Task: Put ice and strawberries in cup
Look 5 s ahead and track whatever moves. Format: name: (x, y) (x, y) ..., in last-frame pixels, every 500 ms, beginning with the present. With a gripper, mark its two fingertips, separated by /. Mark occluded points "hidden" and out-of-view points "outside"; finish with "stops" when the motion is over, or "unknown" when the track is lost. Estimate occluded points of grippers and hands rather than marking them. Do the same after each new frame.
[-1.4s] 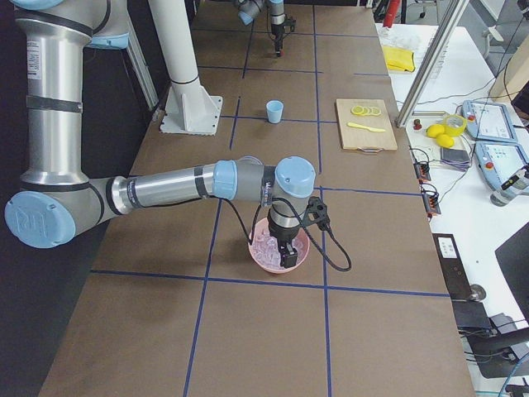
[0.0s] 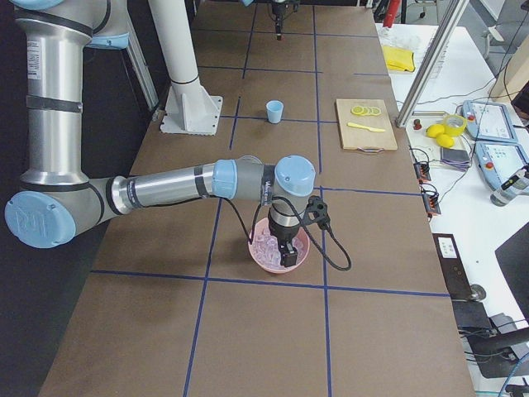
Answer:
red strawberry: (279, 38) (278, 53) (277, 70) (276, 88) (276, 98) hidden hidden hidden hidden hidden hidden
left gripper: (279, 40)/(279, 36) (278, 55)/(278, 52) (277, 71)/(277, 68) (276, 90)/(276, 87) (276, 100)/(276, 96) (278, 97)/(278, 94) (282, 88)/(282, 85) (286, 80)/(285, 75) outside outside outside

